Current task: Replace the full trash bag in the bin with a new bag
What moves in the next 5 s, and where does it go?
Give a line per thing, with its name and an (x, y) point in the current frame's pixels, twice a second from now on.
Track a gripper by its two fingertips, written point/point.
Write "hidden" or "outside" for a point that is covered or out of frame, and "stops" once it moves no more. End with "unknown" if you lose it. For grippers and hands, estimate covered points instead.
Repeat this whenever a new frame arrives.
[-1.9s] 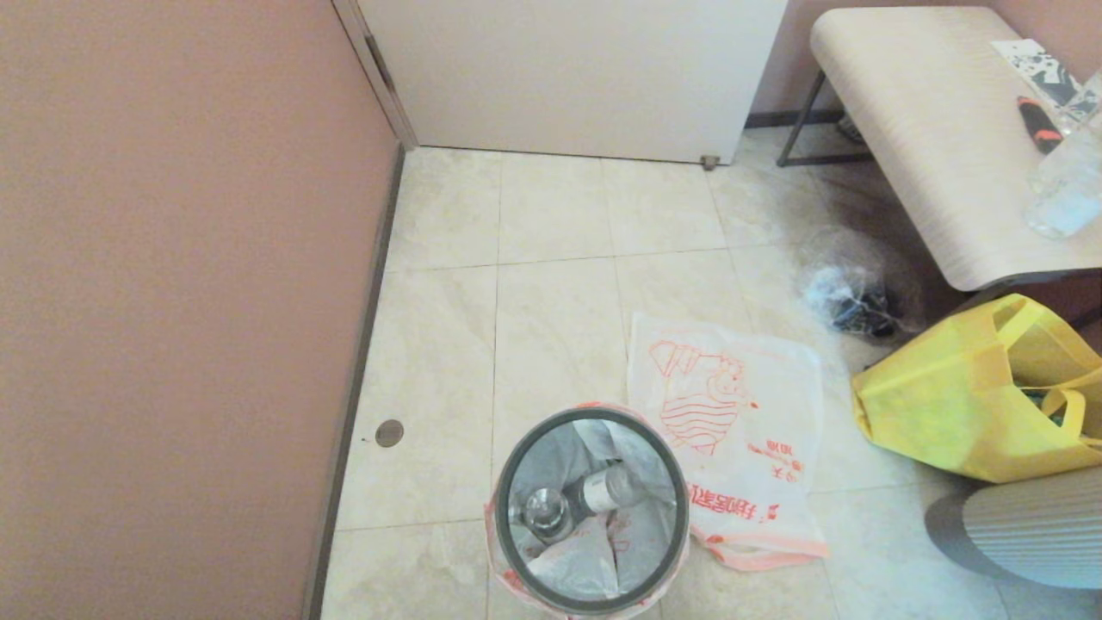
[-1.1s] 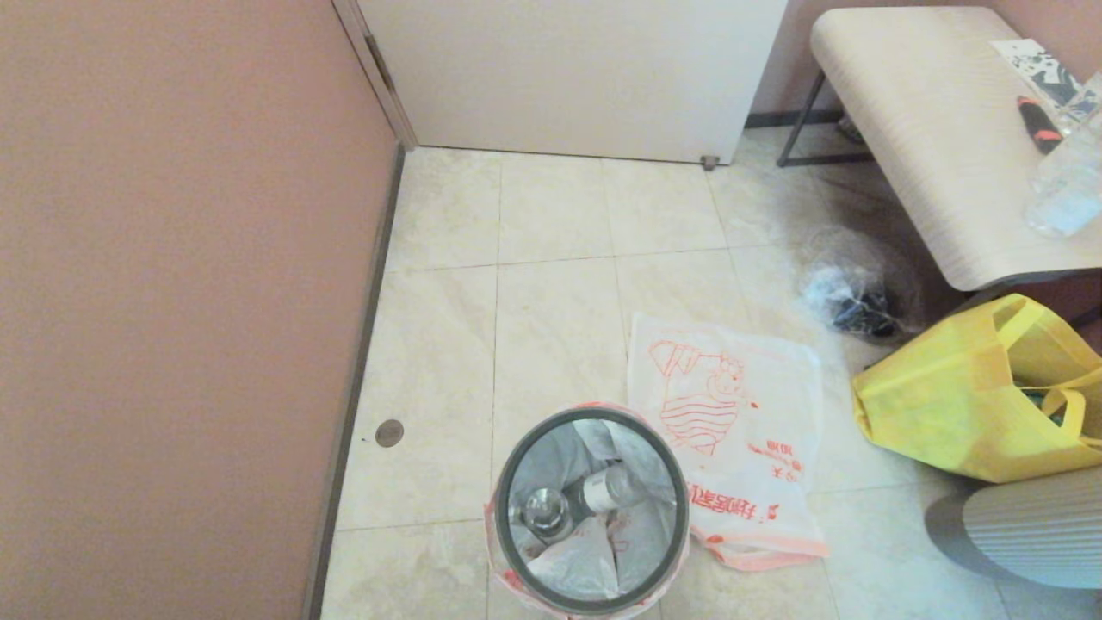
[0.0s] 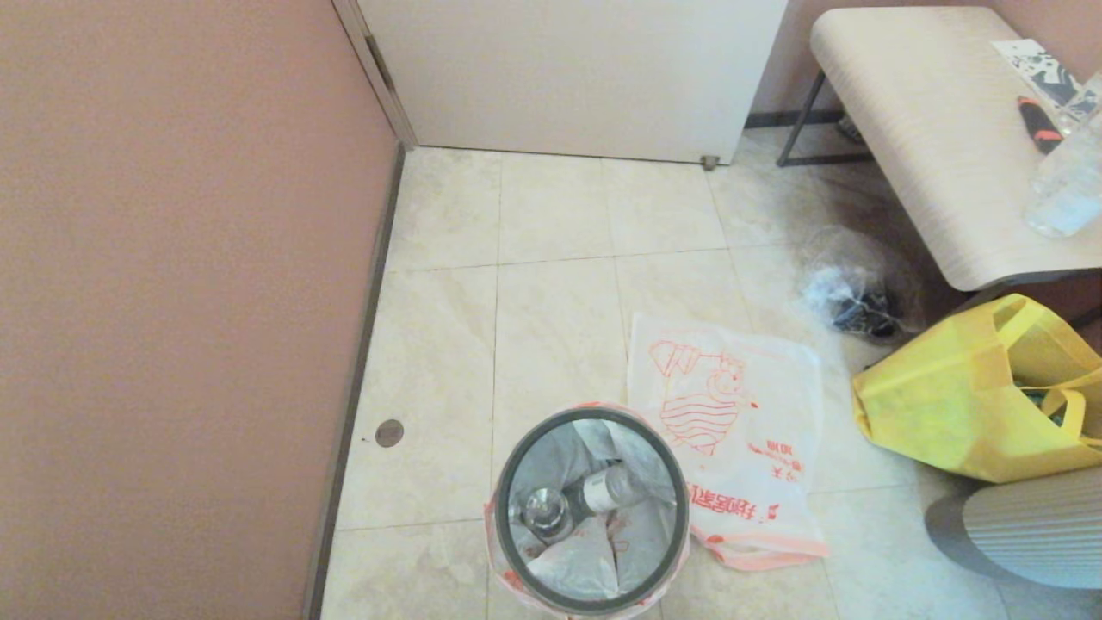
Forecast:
robot's left gripper: outside outside (24, 561)/(26, 562) (266, 495)/(268, 495) (398, 491)/(399, 492) (458, 501)/(471, 507) (465, 490)/(510, 510) (480, 480)/(532, 500) (506, 486)/(507, 487) stops

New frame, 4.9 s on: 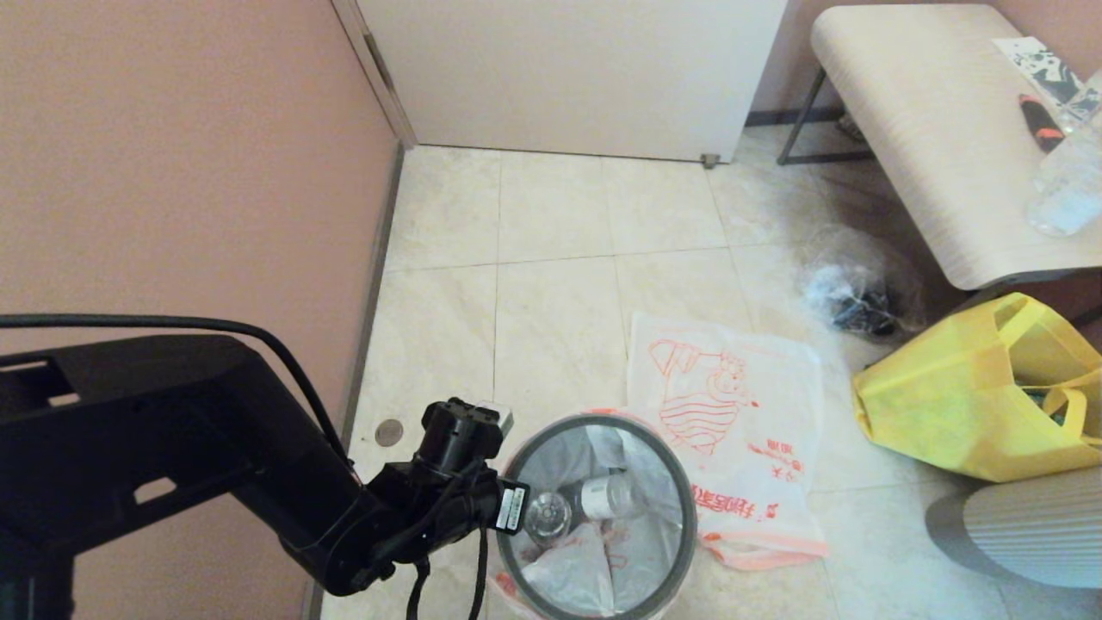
gray bin rim ring: (598, 518) (608, 510) (608, 497) (602, 491) (601, 494) (601, 496) (600, 497) (586, 475) (562, 434) (499, 388) (444, 351)
full white and red trash bag: (594, 520) (606, 514) (605, 502) (600, 496) (599, 499) (599, 501) (599, 502) (603, 496) stops
round black trash bin: (596, 518) (608, 511) (607, 498) (602, 493) (601, 495) (601, 498) (601, 499) (604, 493) stops
robot's left gripper: (510, 482)/(511, 483) (523, 488)/(525, 489) (516, 470)/(518, 470) (515, 476)/(517, 476) (512, 481)/(514, 481) (512, 479)/(514, 479) (512, 478)/(514, 478) (496, 459)/(498, 459) (490, 450)/(492, 450) (383, 399)/(385, 399) (337, 368)/(339, 367)

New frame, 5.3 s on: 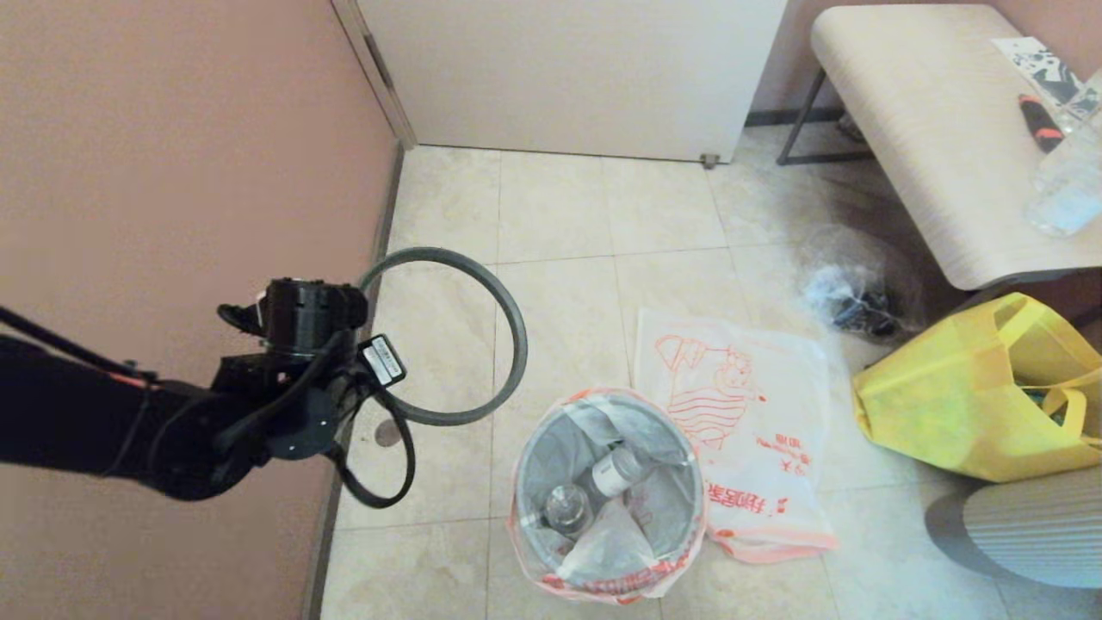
gray bin rim ring: (439, 336) (453, 382) (486, 458) (482, 483) stops
round black trash bin: (610, 491) (610, 491) (610, 491) (610, 491) (610, 491) (610, 491) (610, 491) (610, 491) (618, 486) (624, 482) (628, 479)
robot's left gripper: (361, 364)/(363, 363) (404, 371)/(406, 370) (428, 456)/(429, 456) (408, 492)/(421, 493) (392, 516)/(436, 519) (428, 564)/(429, 564) (470, 525)/(485, 524) (464, 524)/(512, 525) (464, 508)/(522, 512) (467, 484)/(528, 490) (477, 471)/(537, 482)

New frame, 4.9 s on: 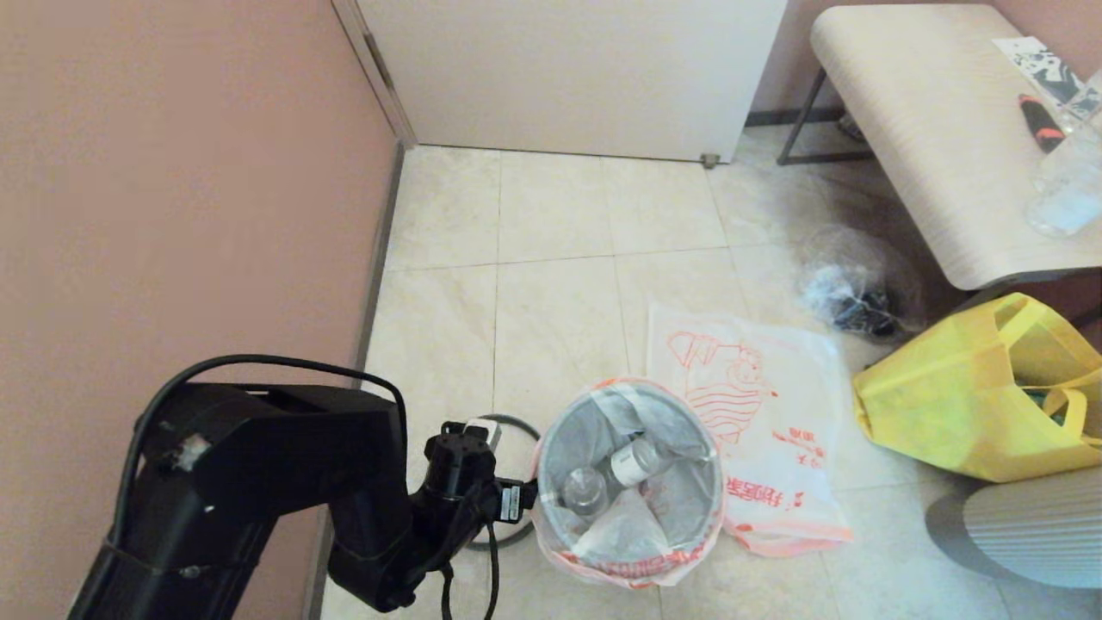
full white and red trash bag: (627, 482) (624, 485) (612, 482) (595, 486) (602, 487) (606, 484) (613, 485) (619, 484) (628, 483) (626, 478) (621, 470)
round black trash bin: (628, 479) (627, 480) (616, 478) (602, 482) (610, 484) stops
robot's left gripper: (477, 471)/(537, 482) (477, 477)/(521, 485) (498, 497)/(499, 497) (468, 479)/(469, 479) (486, 500)/(487, 500) (512, 495)/(513, 495) (537, 485)/(538, 485) (573, 466)/(573, 466) (591, 461)/(591, 461) (570, 451)/(570, 450) (546, 445)/(546, 445)

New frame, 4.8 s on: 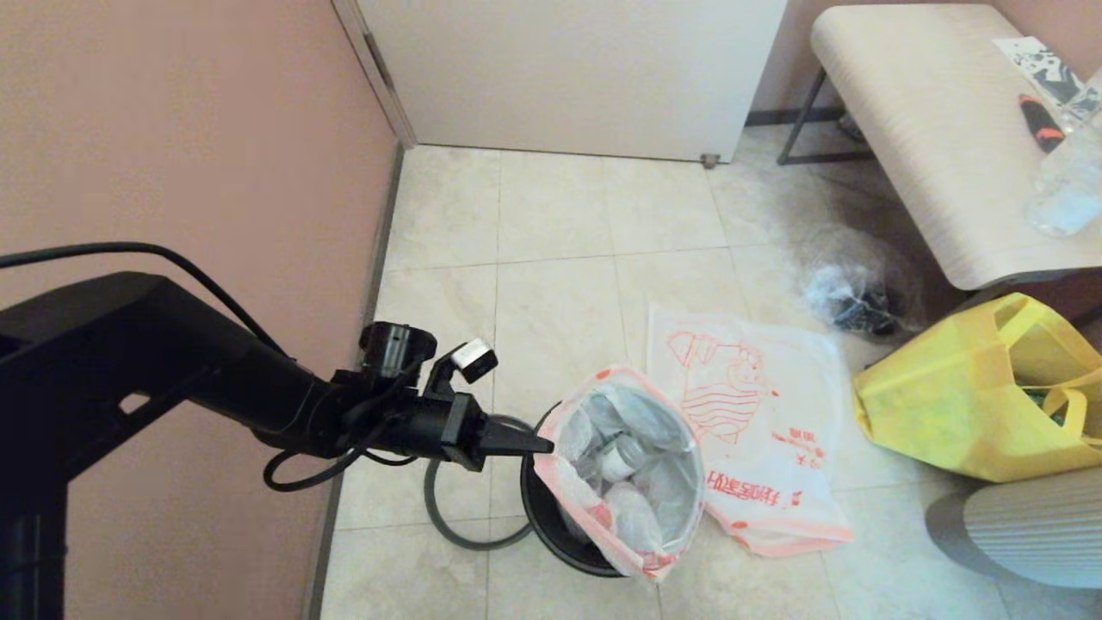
full white and red trash bag: (623, 472) (618, 468) (615, 462) (619, 426) (604, 367) (514, 242) (512, 240) (537, 281) (538, 327) (543, 323) (546, 319)
robot's left gripper: (553, 448)/(553, 448) (538, 439)/(538, 439) (531, 413)/(531, 412) (507, 354)/(506, 353) (462, 257)/(460, 256) (344, 36)/(342, 34) (361, 3)/(360, 0) (435, 180)/(435, 179) (477, 268)/(478, 267) (471, 281)/(480, 255) (443, 269)/(458, 239)

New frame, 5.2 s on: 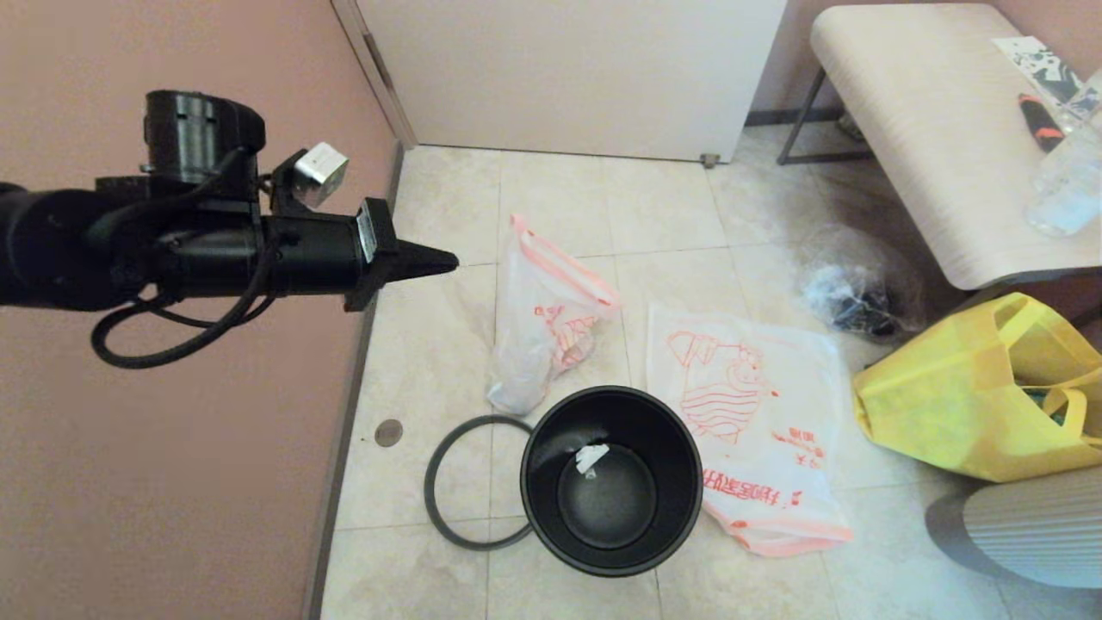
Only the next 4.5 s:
robot's left gripper: (448, 266)/(455, 259) (392, 259)/(393, 258) outside outside outside outside outside stops

